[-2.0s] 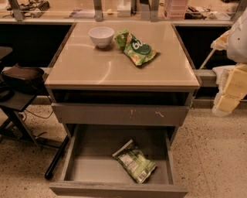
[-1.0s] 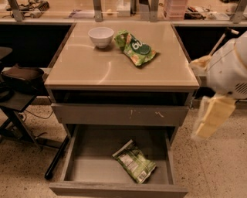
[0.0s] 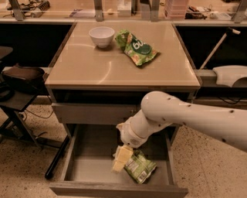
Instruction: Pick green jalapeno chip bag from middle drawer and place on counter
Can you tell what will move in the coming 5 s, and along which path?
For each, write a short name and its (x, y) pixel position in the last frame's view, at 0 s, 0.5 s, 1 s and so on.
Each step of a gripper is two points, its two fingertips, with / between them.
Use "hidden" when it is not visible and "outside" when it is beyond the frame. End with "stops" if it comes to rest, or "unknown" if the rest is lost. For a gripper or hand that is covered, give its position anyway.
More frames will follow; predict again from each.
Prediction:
robot gripper: (115, 171)/(117, 126) (110, 167)/(116, 125) (112, 166)/(121, 123) (131, 170)/(146, 127) (136, 170)/(151, 129) (137, 166)/(154, 130) (142, 156)/(161, 128) (140, 164)/(158, 134) (136, 174)/(154, 145) (132, 183)/(150, 154) (134, 179)/(148, 156)

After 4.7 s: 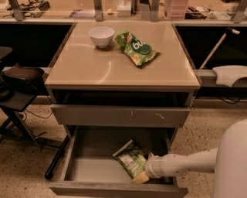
green jalapeno chip bag: (135, 162) (134, 160) (135, 159) (138, 156) (146, 146) (155, 134) (161, 121) (175, 98) (178, 61) (169, 37) (165, 32)
robot gripper: (133, 183)/(151, 154) (135, 177)/(146, 158) (138, 172)/(145, 161) (144, 165)/(147, 160) (154, 153)/(157, 148) (163, 140)/(166, 134) (170, 127)/(173, 121) (187, 105)/(190, 98) (190, 65)/(194, 57) (179, 37)/(182, 30) (173, 32)/(177, 26)

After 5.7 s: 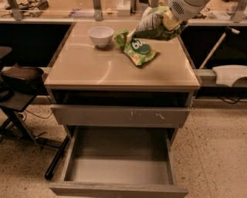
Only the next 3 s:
green jalapeno chip bag: (159, 25) (164, 32) (163, 37) (160, 42) (161, 43) (161, 43) (160, 48)
robot gripper: (166, 26)/(169, 20) (170, 33)/(173, 27) (168, 39)/(172, 33) (166, 44)/(170, 38) (166, 45)/(171, 39) (166, 46)/(171, 39) (161, 49)/(169, 30)

